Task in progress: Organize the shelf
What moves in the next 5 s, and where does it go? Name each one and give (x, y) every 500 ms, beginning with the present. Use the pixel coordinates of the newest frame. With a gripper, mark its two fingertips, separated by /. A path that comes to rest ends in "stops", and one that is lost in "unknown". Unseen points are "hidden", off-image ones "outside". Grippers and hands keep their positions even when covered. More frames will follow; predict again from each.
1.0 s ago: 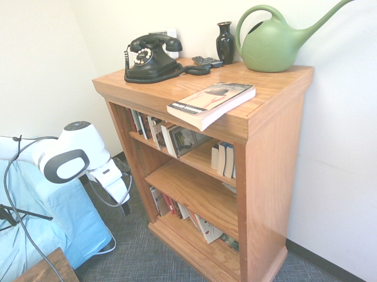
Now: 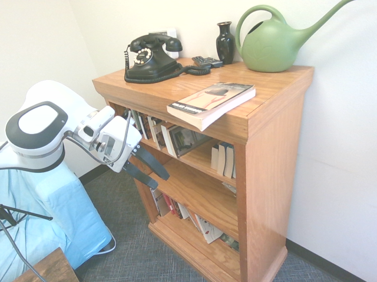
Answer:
paperback book with bowler hat cover: (211, 102) (211, 102) (211, 102) (211, 102) (211, 102) (212, 102) (211, 101) (186, 104) (156, 109) (151, 129) (153, 153)
gripper: (166, 174)/(156, 182) (168, 107)/(168, 136) (187, 96)/(186, 124) (199, 94)/(197, 121) (203, 88)/(201, 116) (204, 95)/(203, 112) (203, 101)/(202, 107) (186, 92)/(186, 94) (147, 110)/(146, 112) (126, 143)/(125, 144) (140, 160)/(139, 160)

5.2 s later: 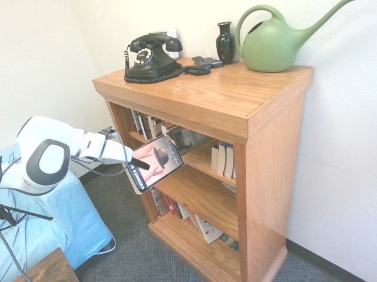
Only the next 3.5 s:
paperback book with bowler hat cover: (154, 163) (161, 158) (165, 154) (169, 150) (173, 147) (177, 146) (182, 144) (183, 144)
gripper: (146, 166)/(145, 166) (156, 162)/(154, 162) (161, 157)/(159, 157) (165, 156)/(163, 156) (167, 149)/(166, 149) (174, 147)/(173, 147) stops

